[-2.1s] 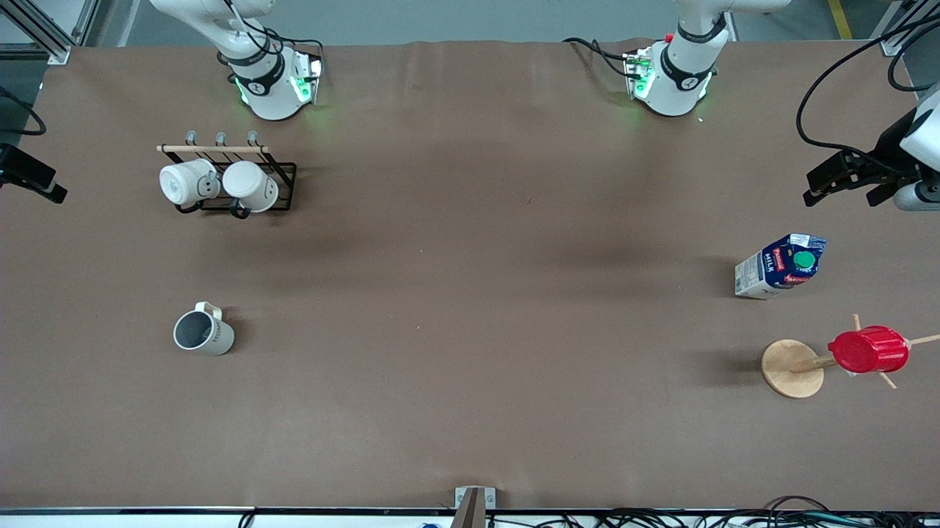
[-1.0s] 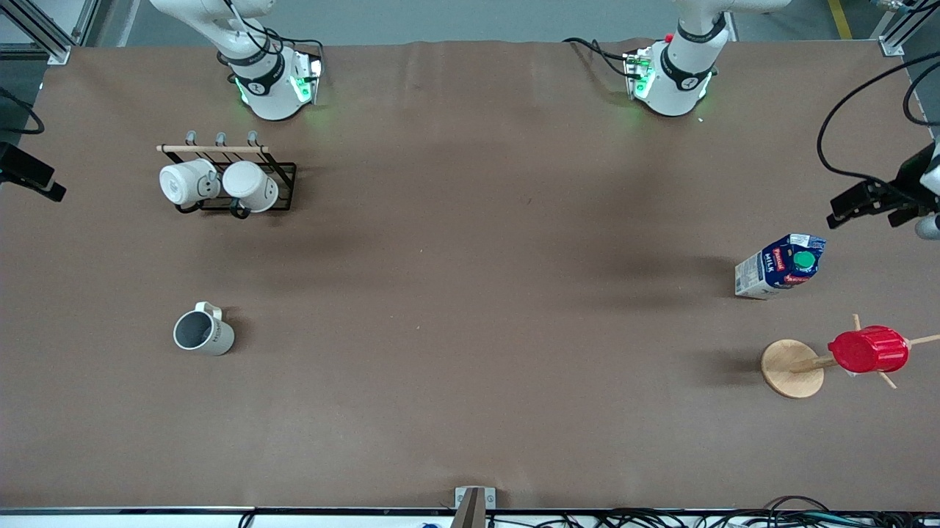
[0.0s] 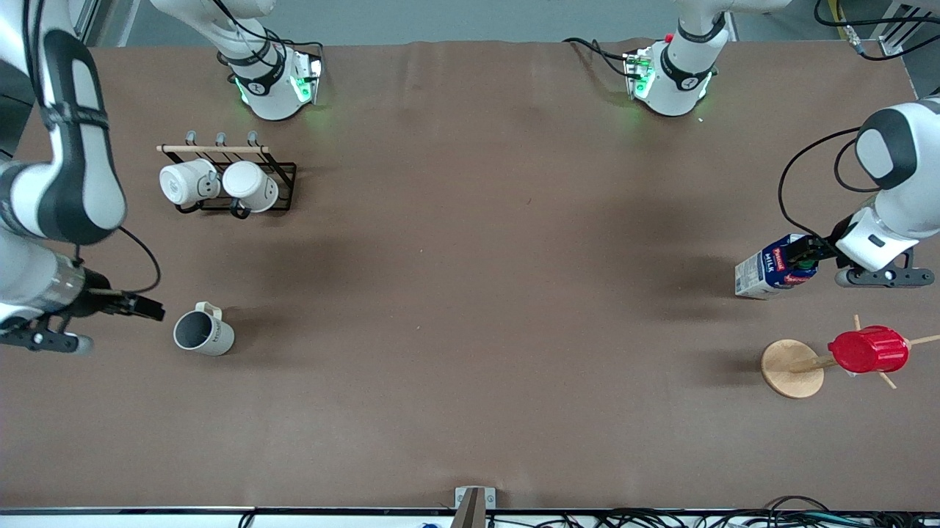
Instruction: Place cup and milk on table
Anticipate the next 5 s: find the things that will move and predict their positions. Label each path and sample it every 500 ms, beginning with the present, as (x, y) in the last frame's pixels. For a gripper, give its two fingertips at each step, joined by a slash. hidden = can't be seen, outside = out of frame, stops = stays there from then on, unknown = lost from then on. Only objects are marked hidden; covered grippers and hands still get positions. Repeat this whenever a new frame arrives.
grey mug: (204, 330) (204, 330) (204, 330) (208, 330) (253, 320) (352, 303) (440, 291) (477, 277) (489, 270) stops
blue and white milk carton: (778, 267) (778, 267) (778, 267) (781, 269) (787, 272) (793, 277) (797, 284) (775, 288) (722, 288) (655, 286) (584, 277)
robot's left gripper: (791, 263)/(838, 263) (783, 265)/(828, 267) (781, 263)/(826, 266) (792, 266)/(812, 267) (801, 268)/(821, 270) (807, 273)/(828, 275) (811, 278)/(832, 280) (797, 283)/(819, 286) (741, 289)/(762, 291) (663, 281)/(683, 284) (589, 272)/(609, 273)
robot's right gripper: (117, 311)/(161, 317) (147, 341)/(189, 342) (161, 341)/(198, 343) (182, 342)/(191, 343) (206, 326)/(208, 326) (340, 305)/(342, 305) (429, 295)/(431, 295) (467, 275)/(470, 274) (469, 269)/(481, 267) (382, 281)/(428, 280) (214, 270)/(269, 280)

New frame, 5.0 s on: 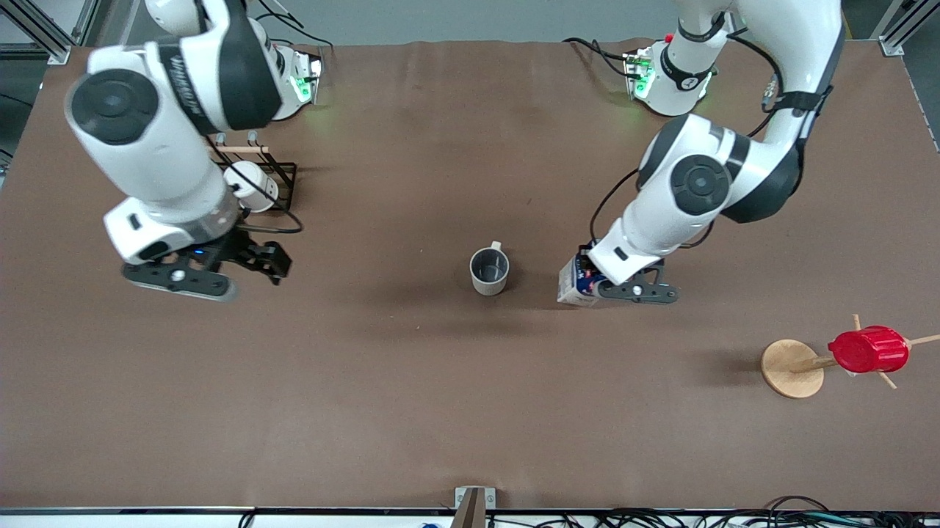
blue and white milk carton: (585, 277) (563, 270) (549, 266) (540, 265) stops
robot's left gripper: (591, 272)/(610, 273) (561, 265)/(579, 265) (547, 265)/(566, 266) (537, 260)/(556, 262) (535, 262)/(553, 264) (529, 259)/(548, 261) (531, 261)/(549, 263) (530, 262)/(553, 264) (521, 269)/(566, 273) (577, 279)/(630, 278) (678, 262)/(736, 264)
robot's right gripper: (217, 271)/(273, 281) (78, 229)/(138, 242) (14, 193)/(74, 206) (6, 187)/(66, 201) (2, 180)/(63, 190) outside/(57, 189) outside/(46, 186) stops

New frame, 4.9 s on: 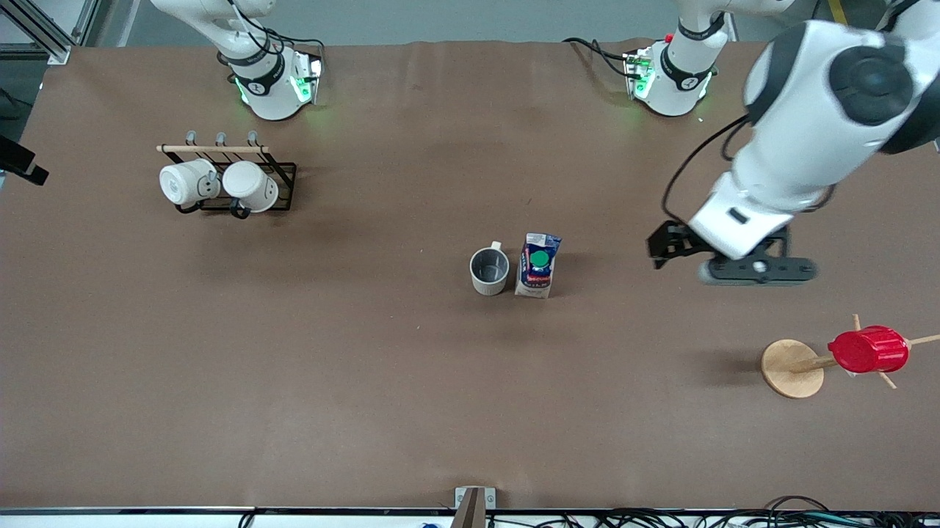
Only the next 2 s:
robot's left gripper: (657, 265)/(714, 265) (774, 230)/(835, 232) (801, 198)/(863, 198) (802, 210)/(863, 209) (800, 219)/(861, 219)

